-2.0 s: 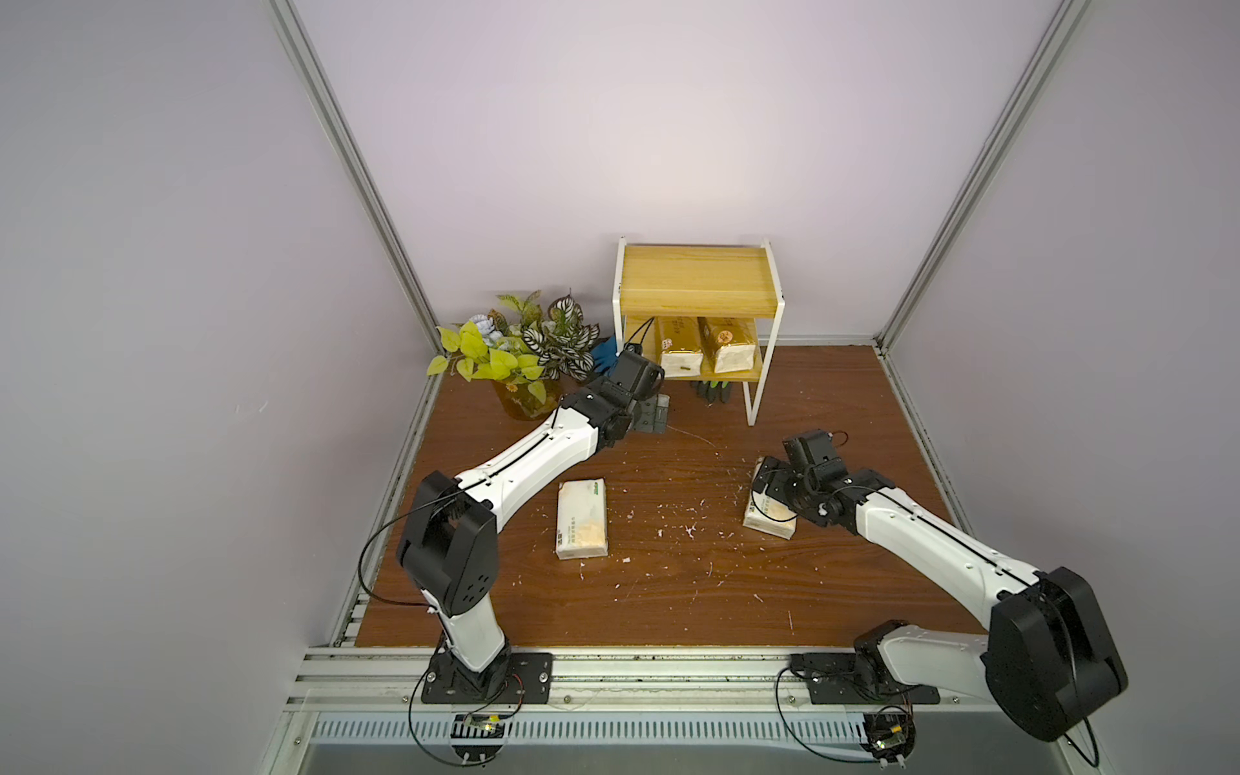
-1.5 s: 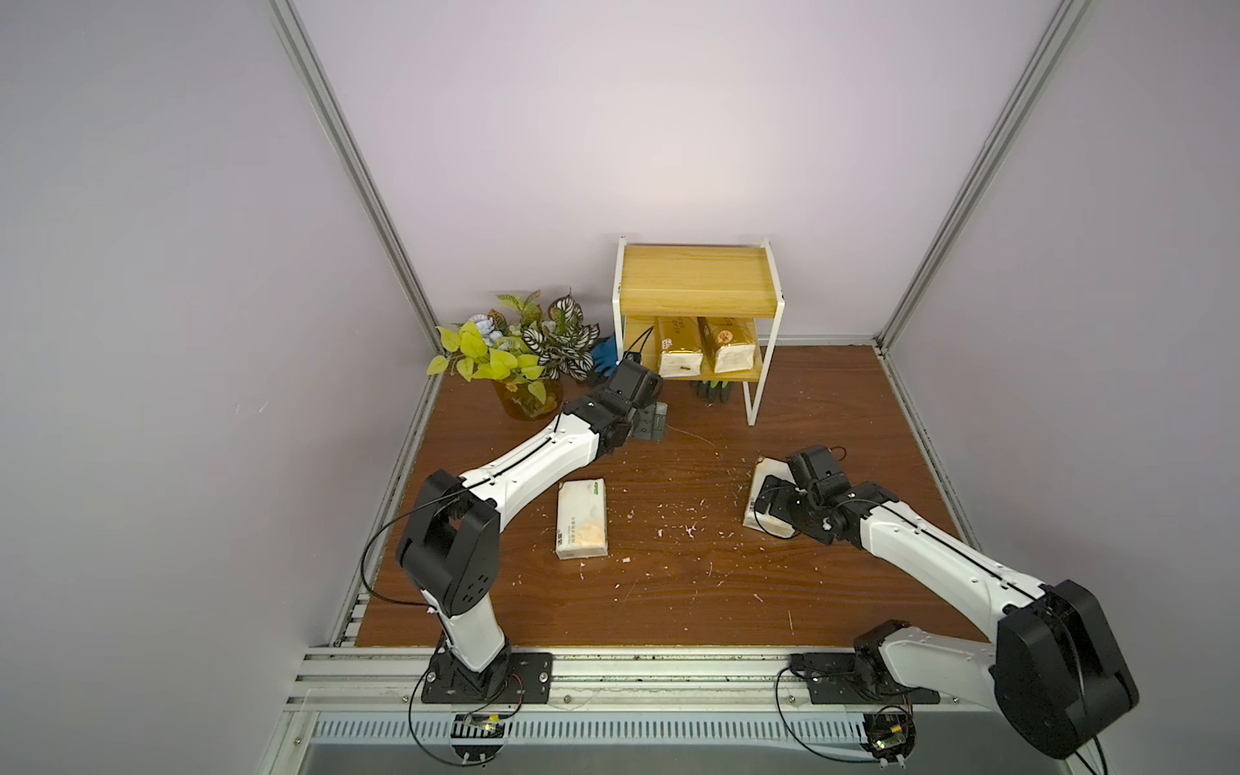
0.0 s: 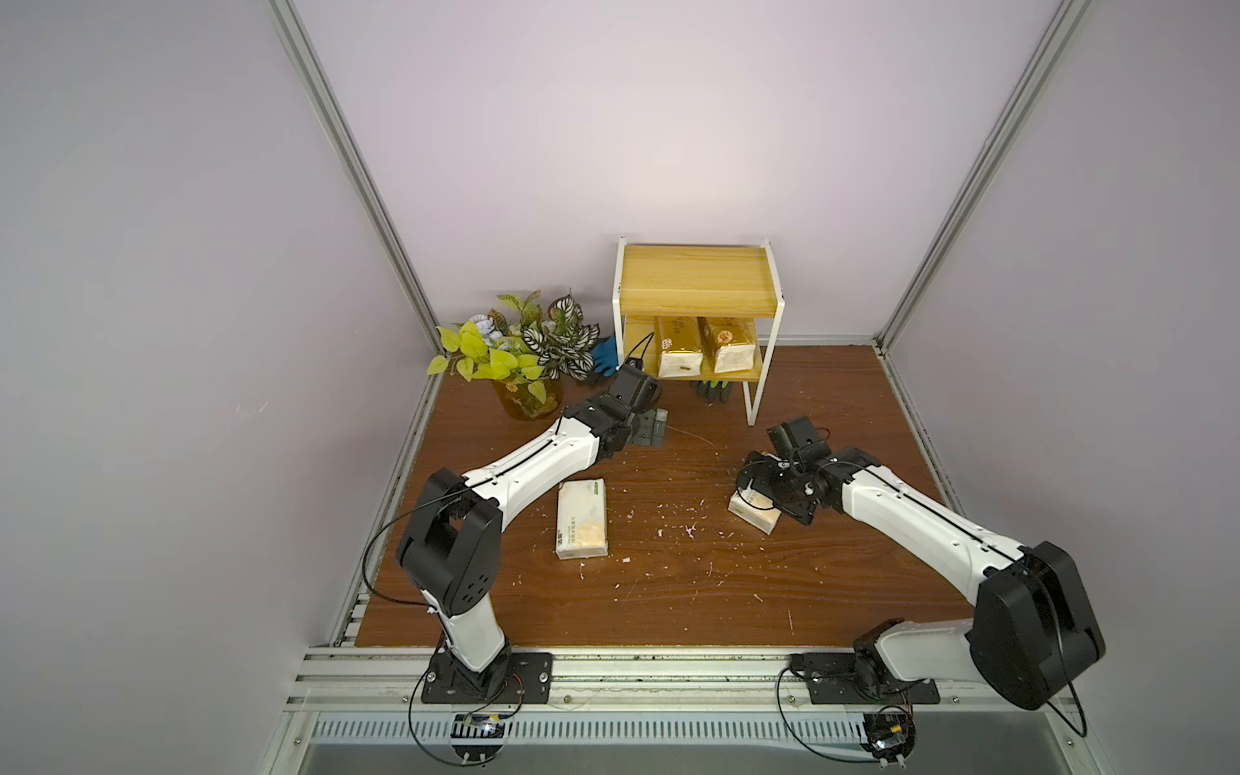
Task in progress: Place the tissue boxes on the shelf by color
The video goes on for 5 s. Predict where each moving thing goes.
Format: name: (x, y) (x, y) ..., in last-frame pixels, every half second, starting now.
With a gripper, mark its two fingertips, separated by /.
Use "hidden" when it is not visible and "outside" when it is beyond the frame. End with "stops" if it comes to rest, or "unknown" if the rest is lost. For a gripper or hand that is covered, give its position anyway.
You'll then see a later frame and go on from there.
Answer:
robot's right gripper: (740, 479)/(781, 504) (740, 483)/(780, 511) (736, 480)/(778, 505) (739, 488)/(783, 509) (745, 500)/(791, 521) (742, 499)/(787, 520) (738, 497)/(785, 516) (737, 497)/(783, 515) (736, 502)/(782, 520) (735, 506)/(781, 523) (747, 509)/(774, 517)

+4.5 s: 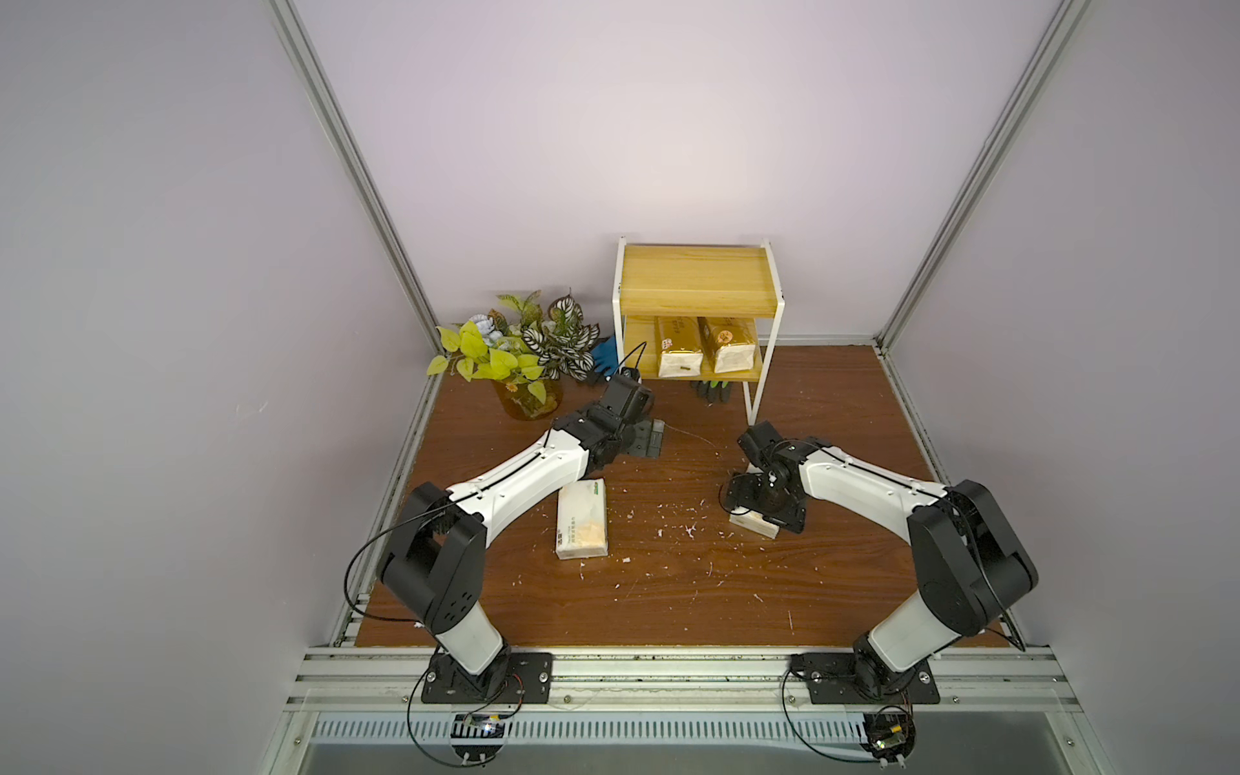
white tissue pack: (761, 500) (761, 496) (758, 471) (720, 376) (711, 292) (733, 266) (749, 261) (744, 260) (741, 261) (737, 270) (736, 271)
robot's right gripper: (735, 506)/(781, 523) (747, 509)/(774, 517) (748, 494)/(776, 498) (711, 400)/(739, 395) (703, 318)/(732, 313) (723, 290)/(754, 288) (731, 288)/(761, 287) (723, 288)/(766, 287) (716, 287)/(766, 285) (713, 281)/(764, 277) (736, 309)/(789, 308)

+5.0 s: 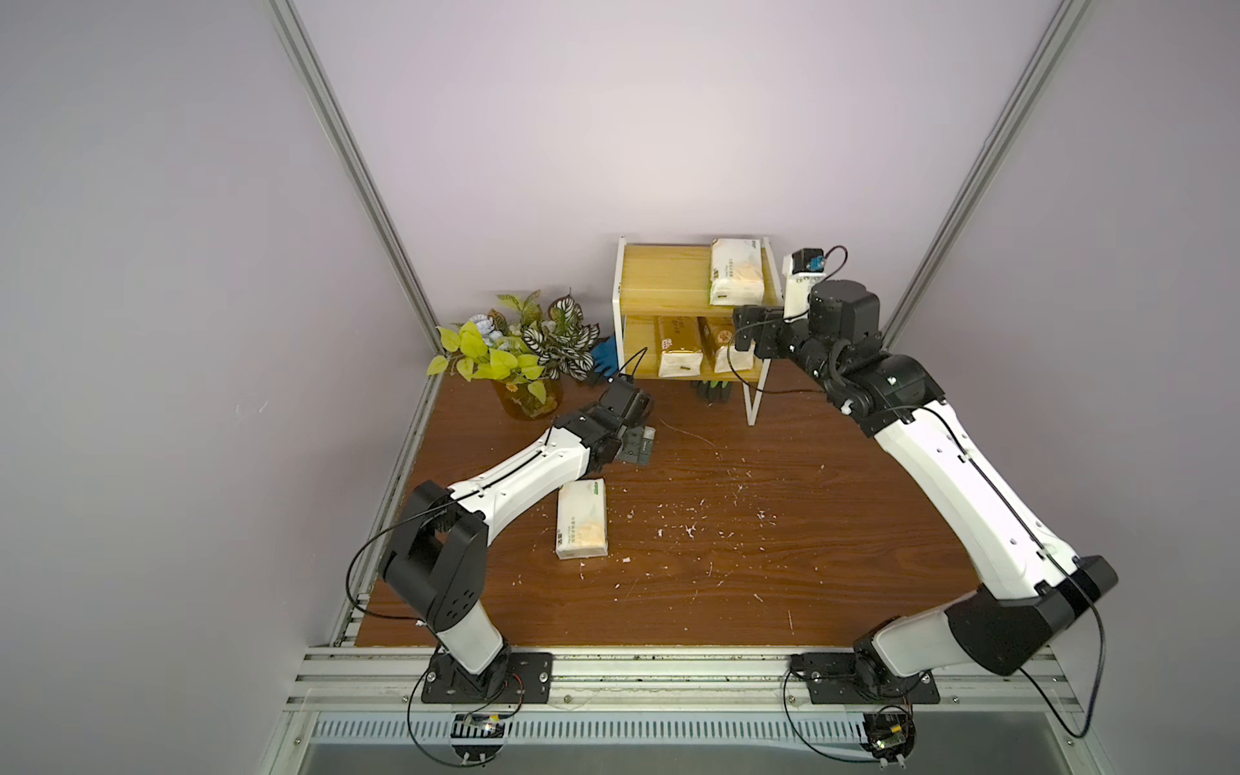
white tissue pack: (581, 519) (581, 519) (581, 519) (581, 519) (581, 519) (581, 523) (583, 519) (605, 463) (635, 380) (657, 312) (666, 286)
robot's left gripper: (595, 432)/(641, 439) (570, 465)/(617, 470) (553, 510)/(601, 503) (559, 523)/(607, 515) (557, 535)/(604, 526) (557, 548)/(605, 539) (570, 547)/(600, 542) (591, 498)/(621, 495) (621, 399)/(656, 400) (631, 331)/(666, 333) (644, 309)/(679, 311)
robot's right gripper: (736, 309)/(789, 308) (729, 360)/(776, 365) (719, 373)/(766, 374) (717, 380)/(764, 379) (717, 381)/(764, 380) (718, 384)/(764, 382) (721, 385)/(762, 384) (720, 381)/(761, 380) (719, 375)/(760, 375) (735, 378)/(777, 380) (740, 385)/(782, 389)

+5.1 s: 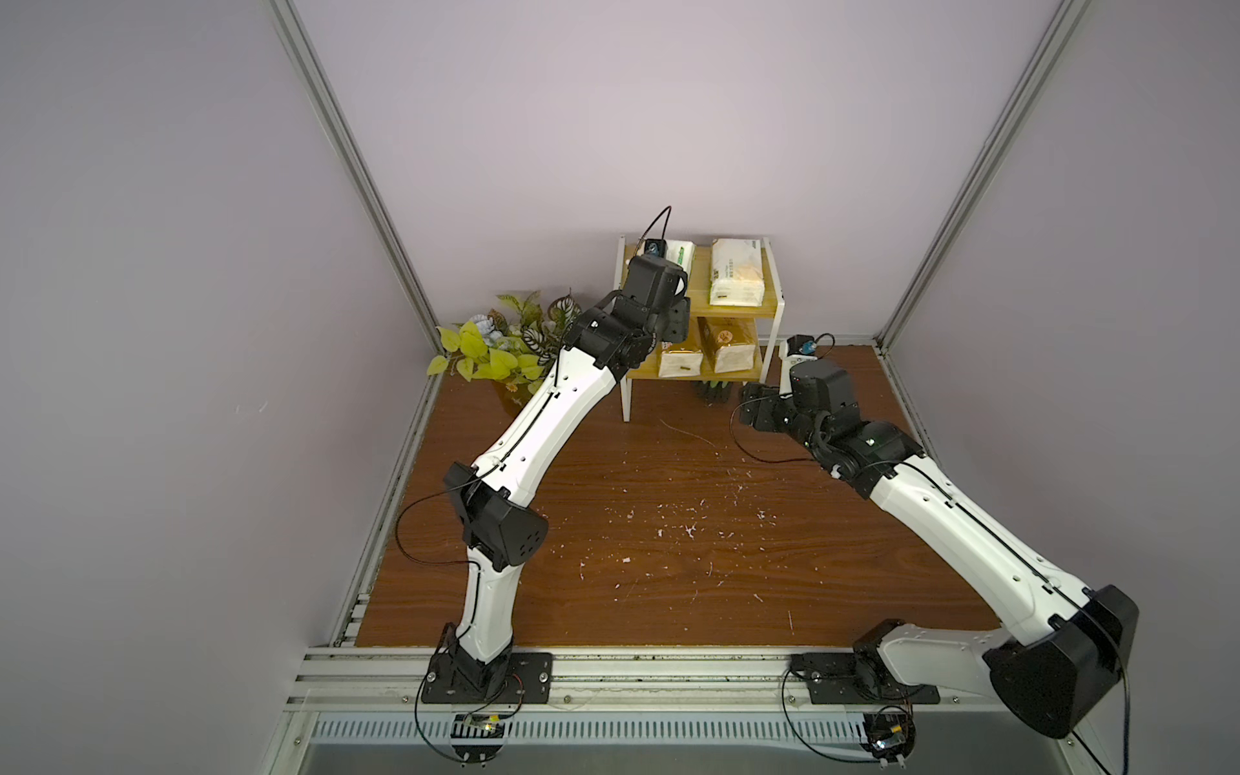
robot's left gripper: (645, 306)/(680, 308) (649, 295)/(685, 296) (643, 295)/(694, 295) (644, 294)/(695, 293) (637, 310)/(689, 309) (671, 324)/(671, 324) (690, 312)/(690, 312) (671, 324)/(702, 327) (561, 412)/(609, 412) (506, 439)/(551, 437) (503, 443)/(549, 440)
robot's right gripper: (740, 389)/(782, 393) (751, 405)/(793, 410) (759, 413)/(801, 420) (759, 413)/(801, 420) (754, 415)/(796, 422) (750, 413)/(791, 420) (754, 418)/(794, 426) (761, 425)/(802, 433) (802, 428)/(849, 442) (821, 466)/(870, 475) (817, 443)/(865, 451)

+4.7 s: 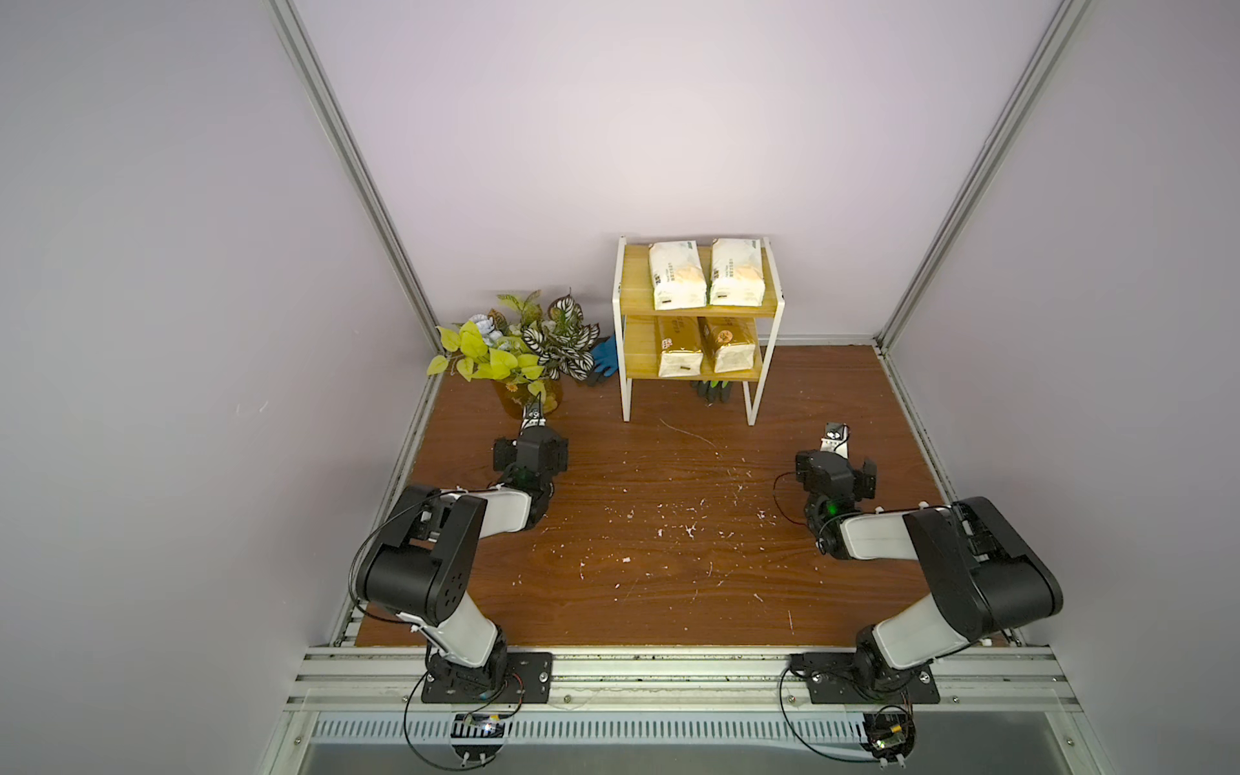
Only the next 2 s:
robot's left gripper: (506, 440)/(550, 437) (496, 451)/(543, 449) (479, 455)/(526, 449) stops

